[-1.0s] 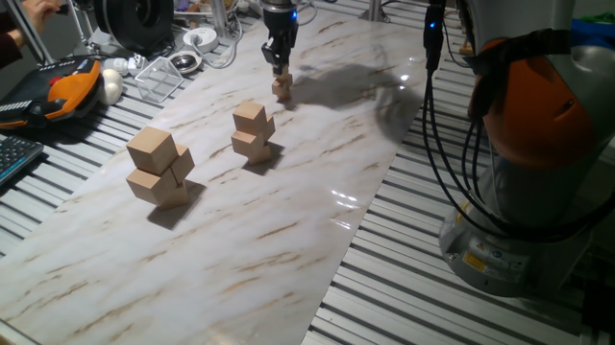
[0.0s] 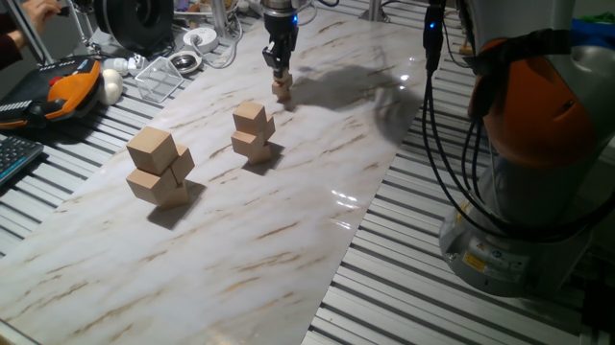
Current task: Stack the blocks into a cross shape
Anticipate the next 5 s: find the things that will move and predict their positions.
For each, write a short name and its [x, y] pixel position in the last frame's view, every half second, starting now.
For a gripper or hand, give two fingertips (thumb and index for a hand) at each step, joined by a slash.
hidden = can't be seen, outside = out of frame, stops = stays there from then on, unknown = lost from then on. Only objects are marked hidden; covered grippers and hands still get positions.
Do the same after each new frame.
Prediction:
human hand on the left: [54, 13]/[61, 10] [54, 13]/[61, 10] [54, 13]/[61, 10] [54, 13]/[61, 10] [54, 13]/[61, 10] [54, 13]/[61, 10] [54, 13]/[61, 10] [53, 13]/[60, 9] [50, 11]/[56, 8] [42, 11]/[48, 7] [34, 8]/[40, 3]
gripper: [278, 74]/[284, 69] [278, 75]/[284, 69] [278, 75]/[284, 68] [278, 75]/[284, 69] [278, 75]/[284, 69] [278, 75]/[284, 69] [277, 76]/[286, 67] [276, 76]/[285, 66] [271, 70]/[279, 61] [266, 67]/[268, 65] [258, 67]/[258, 67]

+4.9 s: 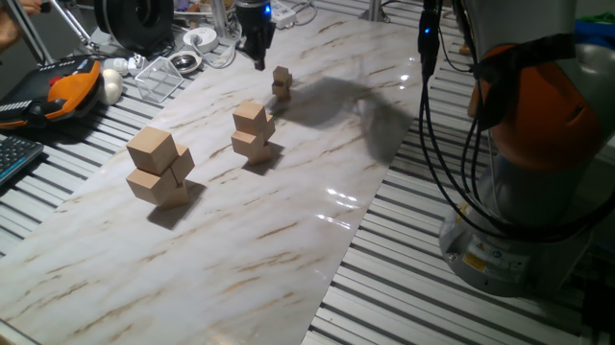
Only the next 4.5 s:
human hand on the left: [35, 8]/[40, 3] [32, 9]/[37, 4] [41, 11]/[47, 7] [51, 11]/[58, 8] [37, 10]/[43, 5] [23, 11]/[29, 6] [23, 11]/[29, 6] outside outside outside
gripper: [260, 66]/[260, 66] [254, 69]/[254, 69] [254, 69]/[254, 69] [253, 70]/[253, 70] [245, 75]/[245, 75] [236, 76]/[236, 76] [240, 72]/[240, 72] stops

